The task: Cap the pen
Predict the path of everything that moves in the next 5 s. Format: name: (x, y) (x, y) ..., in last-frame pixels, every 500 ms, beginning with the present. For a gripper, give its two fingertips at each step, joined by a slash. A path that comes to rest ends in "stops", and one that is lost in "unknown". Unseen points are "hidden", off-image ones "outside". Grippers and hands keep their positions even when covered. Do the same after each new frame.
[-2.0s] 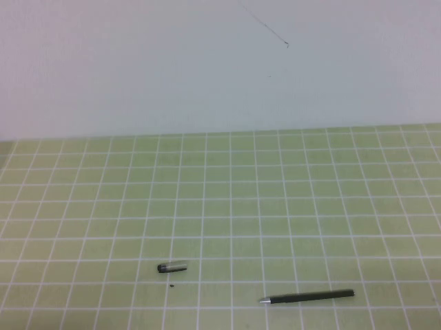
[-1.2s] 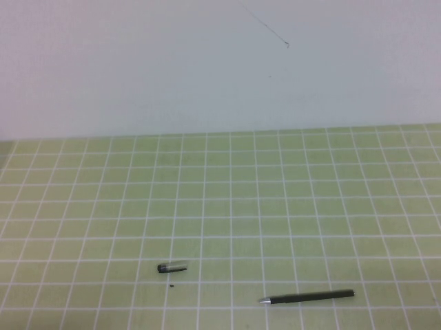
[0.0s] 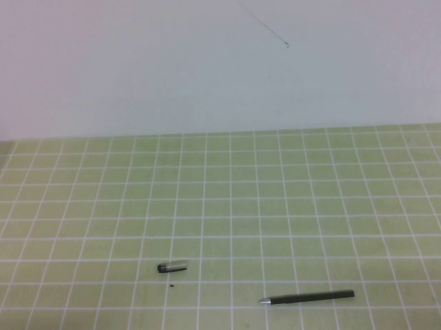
robot's right gripper: outside outside outside outside outside outside outside outside outside (390, 223)/(390, 223) (327, 285)/(322, 264)

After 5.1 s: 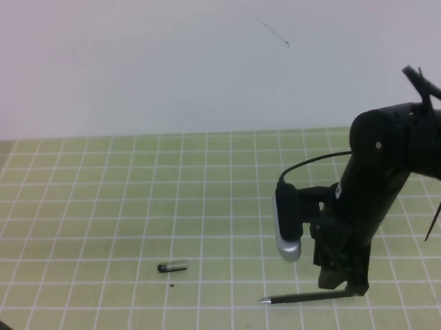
black pen: (307, 297) (307, 297) (307, 296) (305, 292) (297, 262) (304, 227) (339, 202) (354, 209) (356, 210) (355, 210) (321, 224)
clear and black pen cap: (172, 267) (172, 267) (172, 267) (172, 267) (172, 267) (172, 267) (172, 267) (172, 267) (172, 267) (172, 261) (166, 234)
robot's left gripper: outside outside outside outside (8, 228)/(8, 228) (104, 216)/(107, 220) (145, 225)/(147, 251) (165, 249)/(163, 273) (166, 250)/(164, 274) (164, 266)/(164, 271) (165, 224)/(165, 229)
robot's right gripper: (327, 288)/(321, 266) (347, 307)/(340, 284) (343, 309)/(336, 289) (339, 299)/(338, 298) (314, 264)/(314, 264) (336, 238)/(336, 238) (367, 218)/(367, 218) (386, 230)/(386, 230) (386, 229)/(386, 229) (384, 232)/(384, 232) (373, 240)/(373, 240)

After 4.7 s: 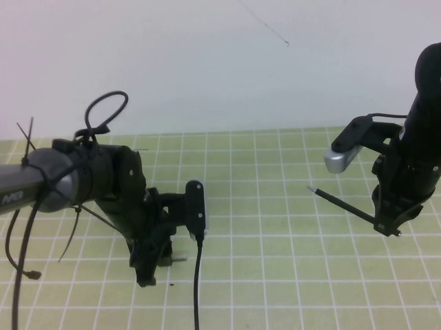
black pen: (354, 210) (298, 233) (261, 253) (252, 268) (244, 283) (236, 291) (232, 290) (233, 293) (233, 296) (231, 295) (228, 295)
clear and black pen cap: (172, 258) (162, 219) (155, 201) (154, 214) (154, 228) (161, 241) (168, 242) (168, 242) (166, 251) (164, 256) (165, 252)
robot's left gripper: (165, 256)/(164, 262) (164, 205)/(163, 210) (166, 187)/(164, 194) (157, 201)/(155, 207) (145, 226)/(143, 232) (147, 227)/(145, 233) (162, 235)/(159, 241) (161, 231)/(158, 237) (161, 240)/(158, 246) (158, 247)/(155, 252) (158, 244)/(155, 250)
robot's right gripper: (386, 236)/(386, 236) (334, 253)/(334, 253) (304, 279)/(304, 279) outside outside (273, 329)/(273, 329) outside outside outside outside outside

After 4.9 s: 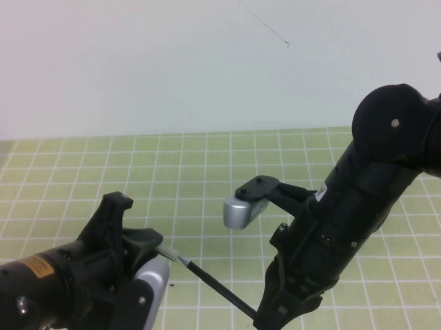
black pen: (228, 294) (228, 299) (229, 303) (237, 311) (233, 311) (225, 303) (264, 242) (304, 195) (300, 221) (287, 230) (287, 230)
clear and black pen cap: (163, 250) (169, 261) (176, 272) (191, 285) (189, 285) (183, 277) (234, 212) (288, 162) (288, 193) (274, 204) (274, 204)
robot's left gripper: (157, 238)/(154, 244) (163, 258)/(160, 264) (175, 264)/(172, 270) (190, 280)/(187, 286) (192, 286)/(188, 292) (188, 270)/(184, 279) (180, 231)/(173, 260) (107, 196)/(108, 197) (103, 193)/(103, 193) (51, 168)/(51, 168) (29, 173)/(29, 173)
robot's right gripper: outside outside outside outside outside outside (272, 266)/(272, 266) (316, 235)/(316, 235) (304, 244)/(312, 244) (303, 227)/(324, 228) (351, 152)/(351, 152)

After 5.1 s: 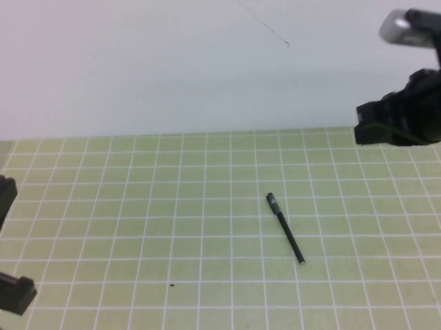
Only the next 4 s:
robot's left gripper: (20, 180)/(20, 180) outside outside outside outside outside outside outside outside
robot's right gripper: (359, 138)/(359, 138) (420, 102)/(420, 102) (423, 101)/(423, 101) outside outside outside outside outside outside

